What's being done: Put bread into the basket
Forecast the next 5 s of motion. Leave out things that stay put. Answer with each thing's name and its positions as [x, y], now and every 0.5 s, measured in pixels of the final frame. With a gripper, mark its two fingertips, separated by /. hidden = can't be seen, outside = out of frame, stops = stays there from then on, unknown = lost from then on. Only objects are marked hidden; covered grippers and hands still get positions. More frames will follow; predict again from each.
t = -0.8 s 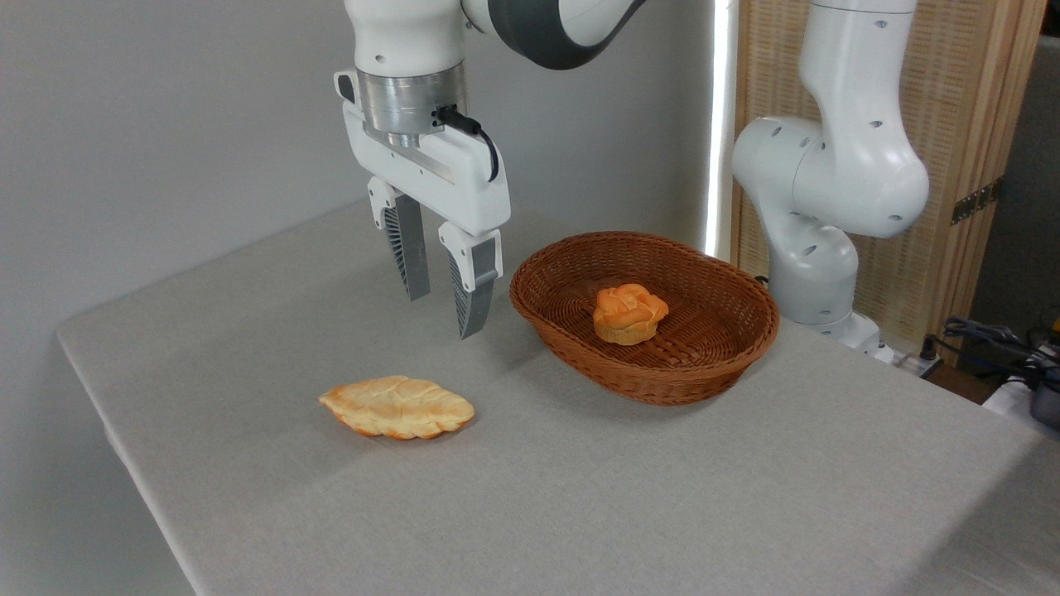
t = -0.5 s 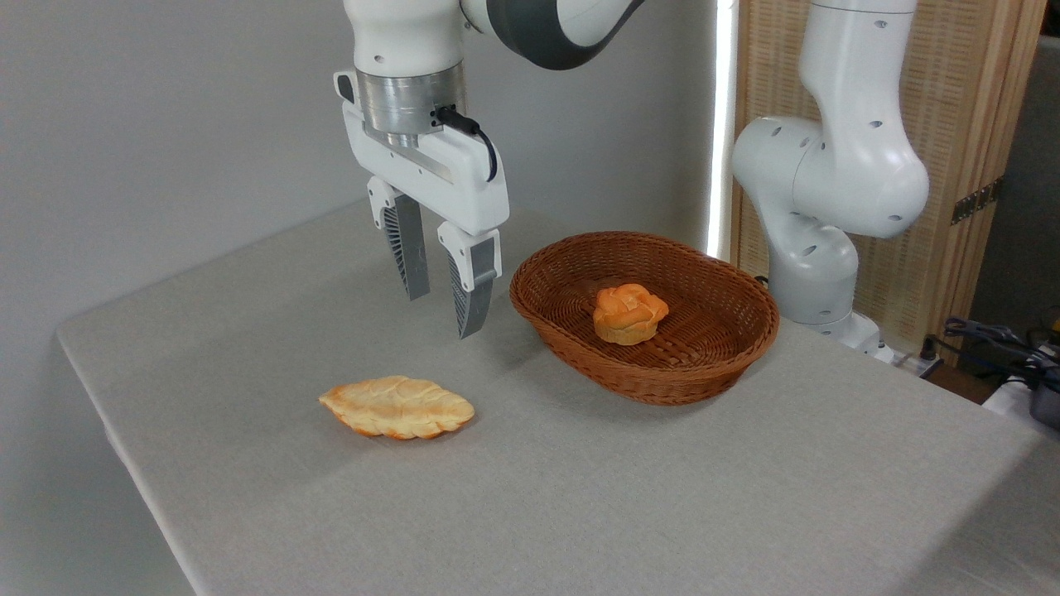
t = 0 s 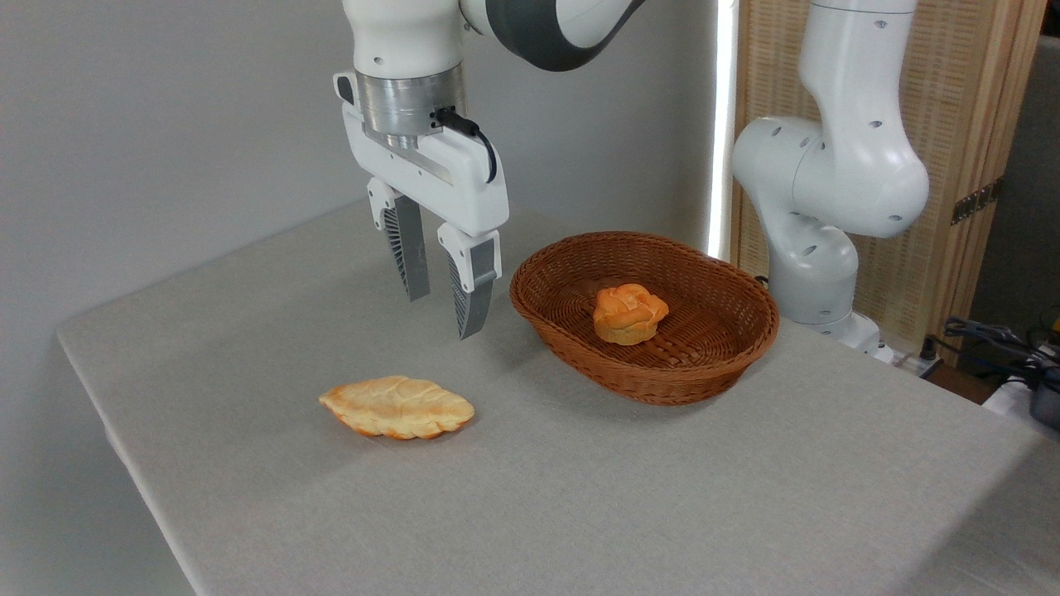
golden croissant: [397, 407] [397, 407] [397, 407] [397, 407] [397, 407] [397, 409] [420, 383] [478, 314] [535, 245] [581, 242] [607, 259]
robot gripper: [470, 336]/[417, 298] [458, 351]/[411, 311] [445, 367]/[406, 324] [433, 388]/[403, 341] [425, 424]/[418, 371] [420, 440]/[427, 390] [444, 406]/[445, 367] [505, 325]/[498, 296] [566, 243]/[552, 225] [612, 242]/[595, 226] [617, 253]/[594, 231]

